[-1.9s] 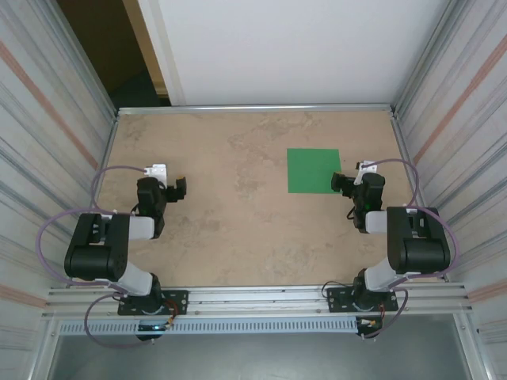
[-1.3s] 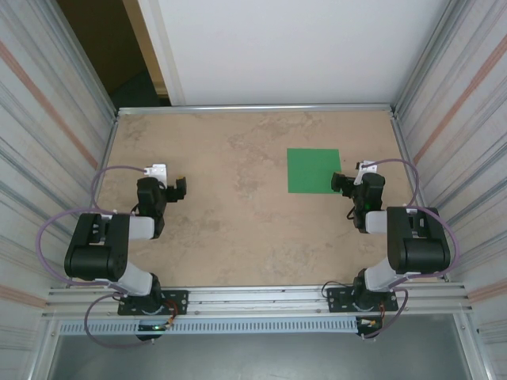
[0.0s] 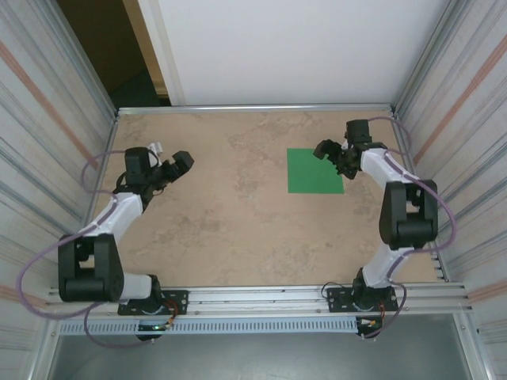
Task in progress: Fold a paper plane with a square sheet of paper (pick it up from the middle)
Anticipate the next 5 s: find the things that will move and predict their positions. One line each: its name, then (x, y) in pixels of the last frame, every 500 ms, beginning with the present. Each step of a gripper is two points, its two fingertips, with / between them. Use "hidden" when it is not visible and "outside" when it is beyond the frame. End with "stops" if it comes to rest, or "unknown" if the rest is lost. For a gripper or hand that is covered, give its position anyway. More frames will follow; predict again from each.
green square sheet of paper: (314, 170) (314, 170) (288, 192) (270, 206) (261, 212) (261, 209) (261, 207) (260, 206) (259, 204) (257, 203) (252, 202)
robot's left gripper: (174, 172)/(191, 159) (187, 169)/(201, 155) (192, 171)/(205, 156) (211, 182)/(224, 169) (237, 207)/(251, 197) (239, 204)/(255, 196) (239, 195)/(255, 189) (237, 205)/(253, 196) stops
robot's right gripper: (318, 155)/(339, 168) (312, 153)/(330, 168) (298, 171)/(317, 186) (260, 191)/(279, 206) (272, 193)/(290, 201) (271, 193)/(289, 201) (272, 195)/(284, 200) (273, 200)/(285, 204) (272, 200)/(284, 205) (264, 198)/(275, 202) (255, 199)/(263, 202)

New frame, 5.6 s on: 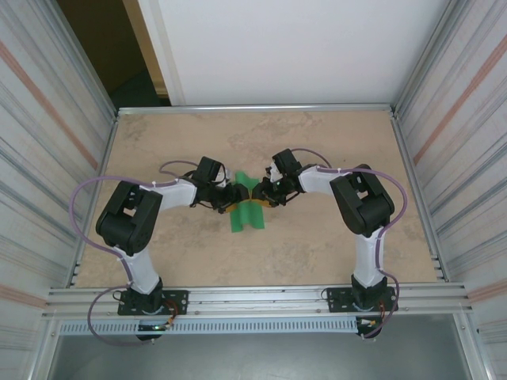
green square sheet of paper: (247, 201) (245, 201) (248, 171) (251, 158) (253, 163) (256, 167) (266, 177) (277, 187) (268, 190) (254, 191) (246, 192)
robot's left gripper: (237, 206)/(249, 200) (237, 204)/(242, 201) (242, 169)/(245, 166) (248, 160)/(249, 157) (247, 166)/(249, 163) (247, 169)/(249, 165) (222, 177)/(229, 163) (215, 183)/(226, 167) (222, 193)/(235, 180) (226, 199)/(239, 188) (229, 198)/(242, 190)
robot's right gripper: (252, 200)/(258, 203) (263, 195)/(270, 199) (270, 162)/(280, 172) (253, 159)/(262, 167) (262, 155)/(266, 160) (266, 163)/(267, 163) (288, 156)/(289, 156) (278, 164)/(279, 164) (250, 182)/(251, 182) (253, 187)/(254, 187) (250, 186)/(251, 186)

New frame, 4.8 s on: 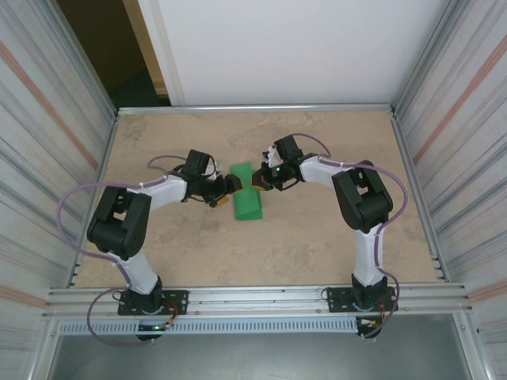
robot's right gripper: (250, 185)/(250, 185) (251, 184)/(251, 185) (251, 186)/(252, 186) (265, 182)/(271, 186) (273, 186)/(279, 189) (276, 188)/(282, 192) (273, 186)/(280, 190) (271, 189)/(277, 192) (270, 189)/(276, 192) (269, 190)/(274, 193) (259, 191)/(262, 193)

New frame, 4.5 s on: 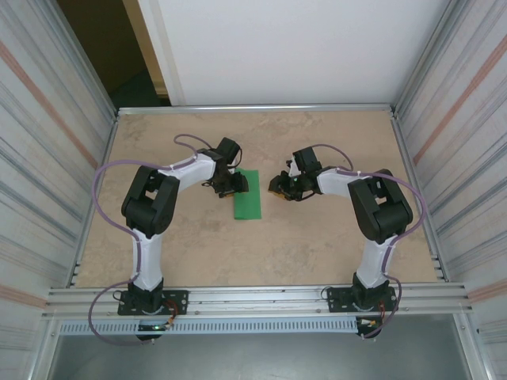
robot's left gripper: (232, 200)/(244, 198) (232, 200)/(244, 198) (232, 200)/(244, 198) (232, 200)/(244, 198) (230, 199)/(247, 196) (241, 198)/(250, 195) (248, 203)/(253, 201) (249, 198)/(252, 197) (249, 201)/(251, 200) (246, 203)/(248, 202) (231, 203)/(234, 202)
robot's right gripper: (269, 190)/(274, 193) (259, 191)/(262, 193) (253, 195)/(255, 195) (254, 197)/(255, 197) (255, 197)/(256, 198) (254, 201)/(255, 201) stops

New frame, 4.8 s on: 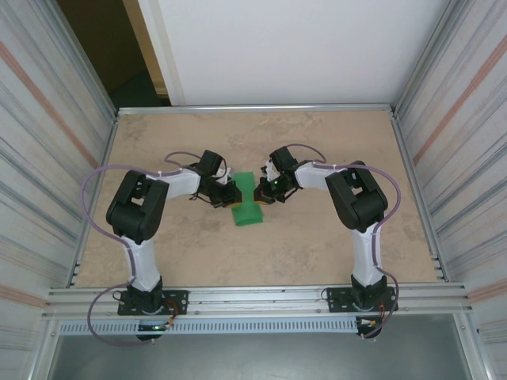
robot's left gripper: (239, 203)/(242, 202) (222, 199)/(224, 198) (242, 198)/(244, 197) (218, 188)/(220, 187) (240, 187)/(242, 186) (228, 183)/(230, 182) (236, 179)/(238, 178) (233, 180)/(235, 179) (220, 172)/(222, 171) (244, 197)/(246, 196) (244, 206)/(246, 206)

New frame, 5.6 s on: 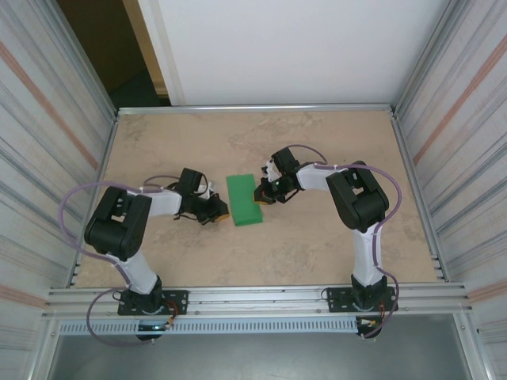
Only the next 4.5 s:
robot's left gripper: (229, 215)/(230, 214) (247, 205)/(248, 204) (242, 217)/(243, 216) (235, 214)/(237, 213) (243, 220)/(245, 219) (228, 230)/(232, 228) (237, 205)/(246, 199) (245, 197)/(254, 191) (244, 201)/(254, 195) (243, 201)/(253, 195)
robot's right gripper: (256, 203)/(256, 203) (256, 203)/(256, 203) (256, 203)/(256, 203) (256, 203)/(256, 203) (256, 203)/(256, 203) (256, 202)/(257, 202) (265, 188)/(277, 193) (279, 197)/(295, 205) (277, 202)/(290, 209) (267, 215)/(277, 220)

